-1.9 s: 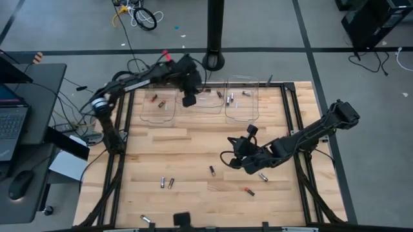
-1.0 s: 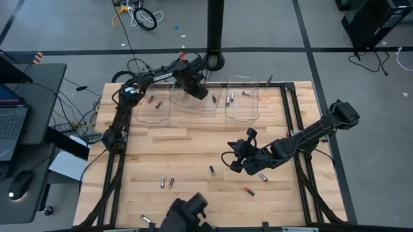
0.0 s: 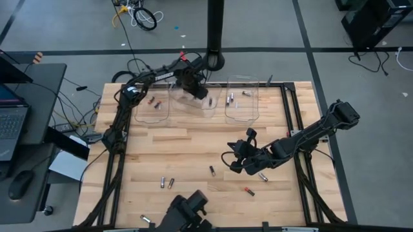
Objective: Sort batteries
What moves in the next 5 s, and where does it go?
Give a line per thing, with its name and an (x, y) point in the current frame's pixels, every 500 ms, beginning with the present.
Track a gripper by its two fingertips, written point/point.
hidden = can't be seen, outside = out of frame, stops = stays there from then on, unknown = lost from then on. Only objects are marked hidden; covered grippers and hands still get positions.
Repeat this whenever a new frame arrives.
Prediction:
robot's left gripper: (193, 94)/(197, 96) (200, 85)/(203, 88) (203, 81)/(205, 84) (198, 105)/(198, 106) (202, 112)/(202, 112) (204, 111)/(204, 112) (184, 94)/(185, 95) (177, 101)/(177, 102) (187, 115)/(187, 116) (202, 130)/(202, 131) (211, 117)/(211, 118)
robot's right gripper: (228, 144)/(228, 144) (228, 146)/(228, 146) (232, 152)/(232, 152) (233, 156)/(233, 156) stops

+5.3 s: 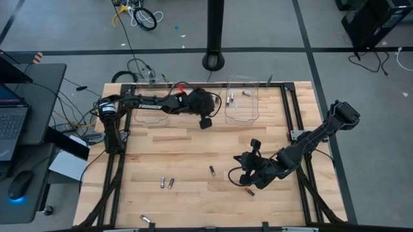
robot's left gripper: (214, 110)/(214, 110) (211, 107)/(211, 108) (194, 120)/(194, 120) stops
robot's right gripper: (234, 158)/(234, 158) (244, 152)/(244, 152) (271, 140)/(271, 140) (279, 135)/(279, 135) (280, 146)/(280, 145) (282, 138)/(282, 138) (284, 137)/(284, 137) (283, 136)/(283, 136) (290, 134)/(290, 134) (288, 135)/(287, 135) (278, 136)/(278, 136)

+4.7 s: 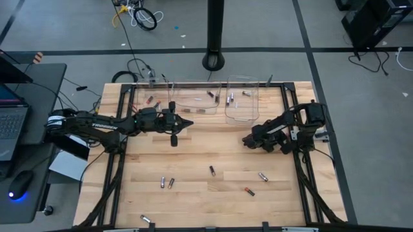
robot's right gripper: (285, 136)/(285, 135) (282, 135)/(282, 135) (286, 134)/(286, 134) (273, 136)/(273, 136) (267, 142)/(267, 142) (282, 137)/(282, 137) (292, 138)/(292, 138) (288, 142)/(288, 142) (283, 142)/(283, 142) (287, 138)/(287, 138) (287, 138)/(287, 138)

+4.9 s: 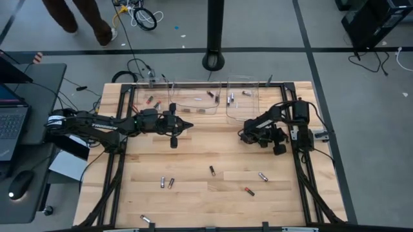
red and black battery: hidden hidden hidden hidden hidden (275, 140) hidden hidden hidden hidden (240, 144)
robot's right gripper: (287, 138)/(287, 138) (289, 136)/(289, 136) (292, 138)/(292, 138) (285, 139)/(285, 139) (277, 140)/(277, 140) (258, 148)/(258, 148) (268, 145)/(272, 144) (265, 142)/(273, 142) (265, 140)/(271, 138) (263, 142)/(265, 141) (240, 146)/(242, 145)

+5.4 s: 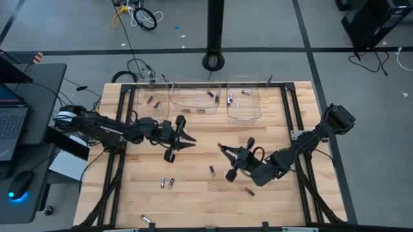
red and black battery: (221, 146) (216, 150) (213, 153) (212, 154) (208, 149) hidden hidden hidden hidden hidden hidden
robot's left gripper: (196, 140)/(195, 144) (210, 145)/(206, 156) (214, 152)/(210, 162) (213, 156)/(211, 158) (211, 152)/(210, 154) (192, 123)/(192, 125) (158, 93)/(159, 95) (153, 95)/(153, 96) (154, 102)/(154, 103) stops
robot's right gripper: (222, 150)/(223, 147) (214, 153)/(216, 151) (214, 156)/(215, 153) (214, 156)/(214, 153) (214, 155)/(217, 147) (220, 154)/(225, 146) stops

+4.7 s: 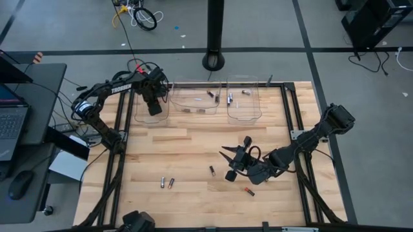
robot's left gripper: (154, 104)/(155, 105) (153, 99)/(154, 102) (162, 100)/(163, 103) (161, 146)/(161, 146) (155, 174)/(156, 174) (159, 183)/(161, 185) (159, 181)/(165, 185) (158, 177)/(163, 181) (157, 180)/(160, 183) stops
robot's right gripper: (220, 152)/(222, 147) (220, 151)/(222, 147) (218, 149)/(220, 145) (216, 152)/(218, 148) (217, 155)/(218, 151) (219, 161)/(220, 157) stops

